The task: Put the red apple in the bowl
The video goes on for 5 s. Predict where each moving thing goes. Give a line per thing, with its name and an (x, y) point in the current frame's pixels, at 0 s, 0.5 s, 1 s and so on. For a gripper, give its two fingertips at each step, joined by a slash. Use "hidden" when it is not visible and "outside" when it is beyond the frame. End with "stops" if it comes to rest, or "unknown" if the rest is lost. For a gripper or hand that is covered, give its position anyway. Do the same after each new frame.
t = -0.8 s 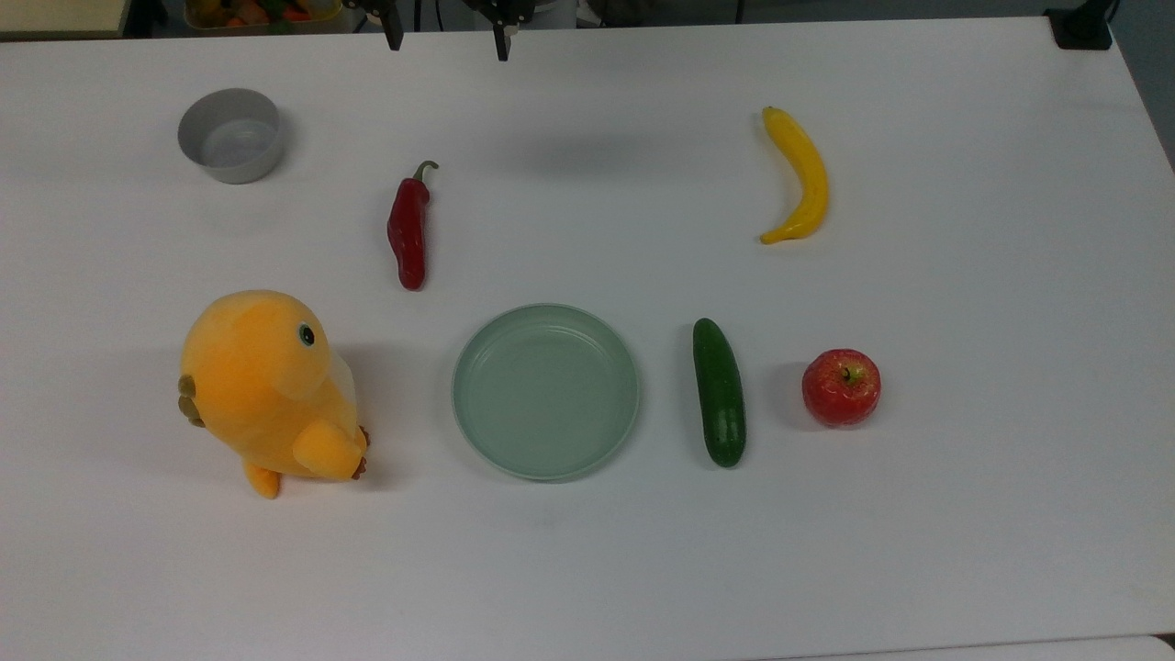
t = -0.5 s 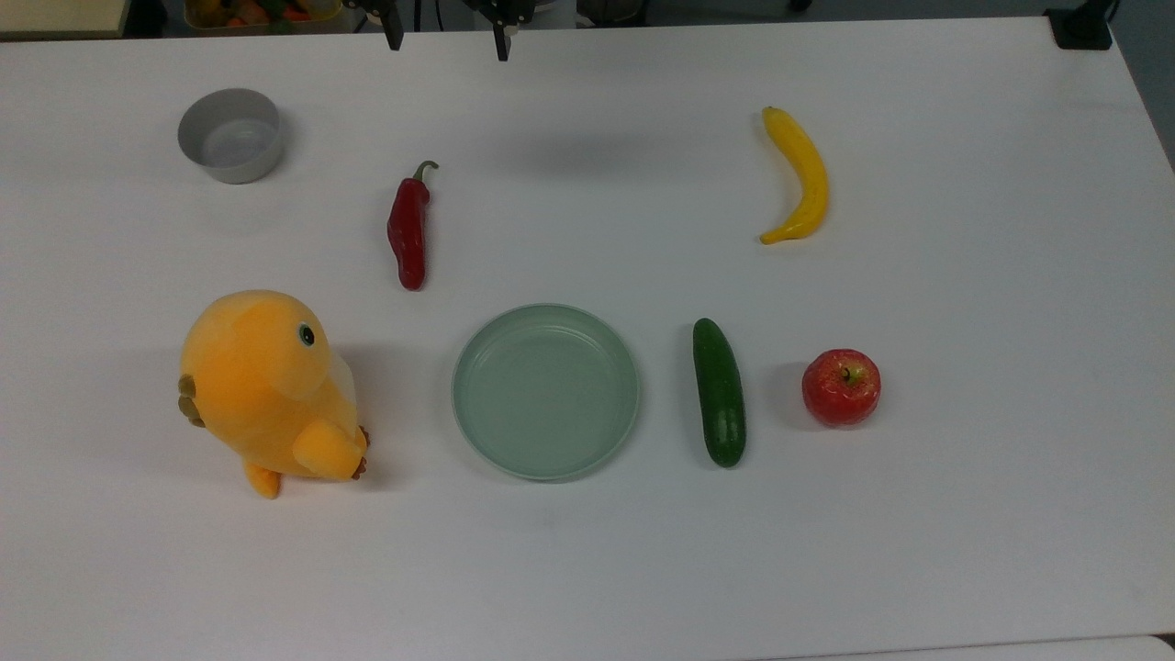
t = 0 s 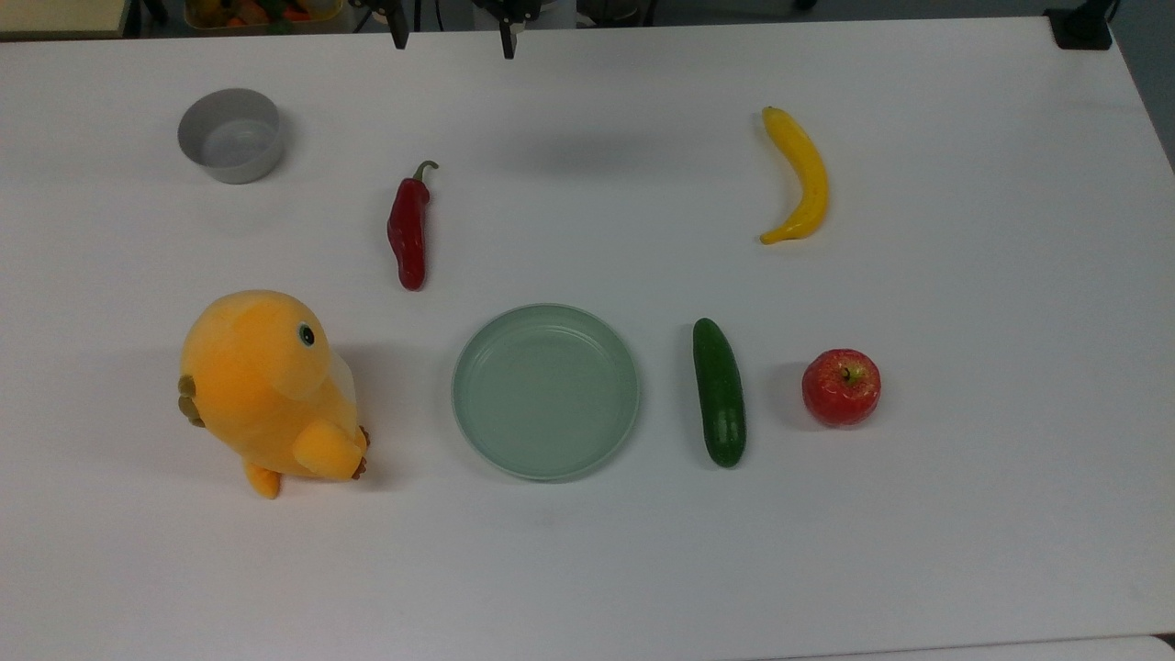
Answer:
red apple: (841, 387) (841, 387) (841, 387) (841, 387) (841, 387) (841, 387) (841, 387) (838, 391) (823, 392) (737, 354) (602, 246)
gripper: (406, 45)/(504, 53) (467, 95)/(569, 98) (627, 237)/(726, 236) (754, 316)/(849, 316) (794, 353)/(884, 352) (810, 379)/(898, 375) (811, 384)/(896, 379) (813, 397)/(874, 393) (798, 399)/(864, 397) (702, 357)/(779, 362) (566, 245)/(638, 257)

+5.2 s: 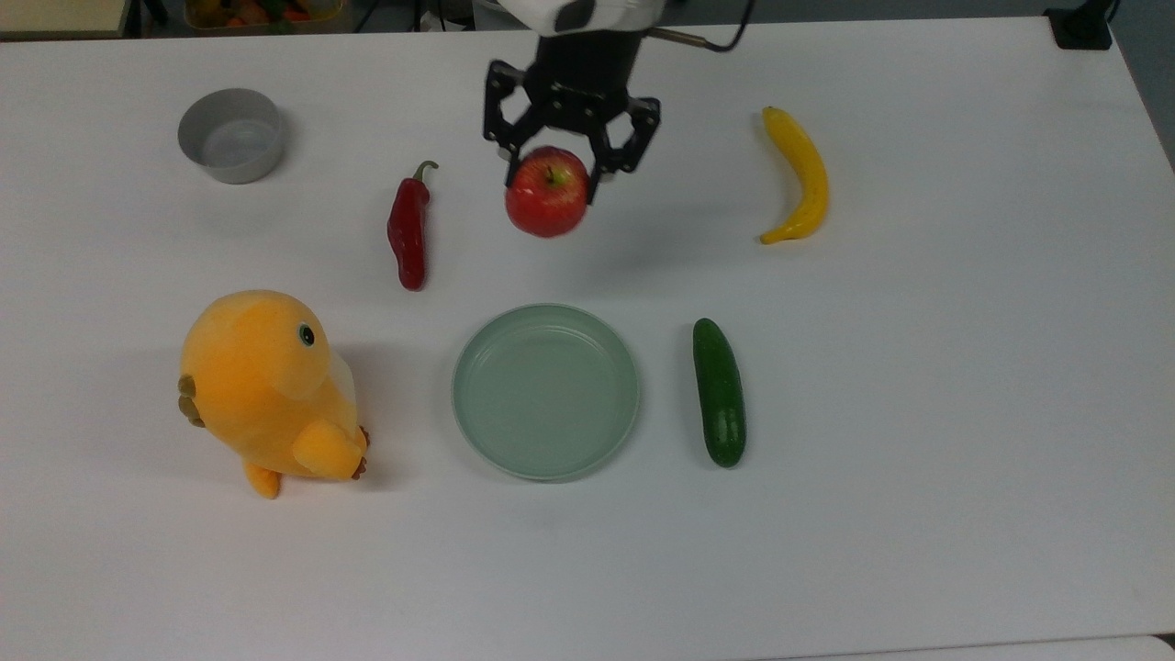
red apple: (547, 191) (372, 97) (257, 40) (218, 41) (219, 79) (226, 103) (231, 119) stops
gripper: (516, 187)/(586, 204) (347, 91)/(416, 107) (210, 24)/(275, 34) (185, 42)/(246, 49) (188, 88)/(248, 95) (191, 102)/(255, 110) (171, 98)/(253, 109) (185, 78)/(275, 88) (332, 79)/(429, 87) (470, 92)/(568, 93) (475, 105)/(571, 105)

